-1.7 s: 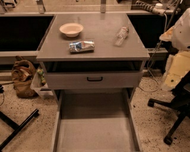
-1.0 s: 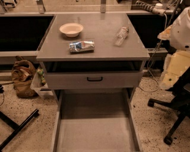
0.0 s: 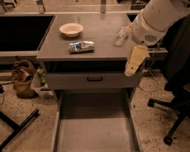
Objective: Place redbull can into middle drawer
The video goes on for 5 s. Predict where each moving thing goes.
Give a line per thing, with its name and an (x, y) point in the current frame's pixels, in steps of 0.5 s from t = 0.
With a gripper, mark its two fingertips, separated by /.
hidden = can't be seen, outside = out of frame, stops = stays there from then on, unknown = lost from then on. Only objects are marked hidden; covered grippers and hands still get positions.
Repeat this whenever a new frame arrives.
robot gripper with yellow fingers: (128, 74)/(126, 29) (121, 69)/(117, 25) (113, 63)/(108, 21) (102, 56)/(97, 18) (96, 53)/(91, 18) (92, 50)/(86, 15) (90, 48)/(83, 16) (89, 48)/(83, 19) (90, 50)/(85, 23) (91, 51)/(85, 26) (90, 52)/(84, 27)

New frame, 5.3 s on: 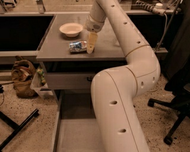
silver and blue Red Bull can: (82, 47) (82, 47) (81, 46) (81, 43) (82, 36) (83, 29) (88, 14) (90, 20) (90, 46) (89, 53) (89, 65)
robot gripper with yellow fingers: (89, 52)/(83, 28) (88, 54)/(83, 30) (87, 52)/(83, 35) (86, 48)/(84, 37) (87, 41)/(86, 30) (88, 34)/(88, 22) (94, 23)/(96, 9) (96, 30)/(98, 15) (96, 55)/(96, 42) (95, 61)/(96, 48) (94, 73)/(96, 60)

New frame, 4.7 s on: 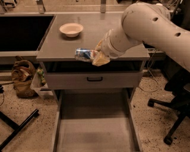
silver and blue Red Bull can: (89, 56) (89, 69) (89, 82) (84, 91) (83, 91) (82, 103) (85, 106) (87, 108) (88, 111) (87, 119) (87, 123)
robot gripper with yellow fingers: (95, 64)/(96, 50) (94, 77)/(96, 64) (93, 91)/(96, 78) (88, 99)/(91, 87) (87, 100)/(90, 87) (86, 110)/(88, 98) (88, 113)/(90, 102) (90, 114)/(92, 104) (90, 117)/(93, 107) (90, 126)/(93, 115) (89, 130)/(92, 120)

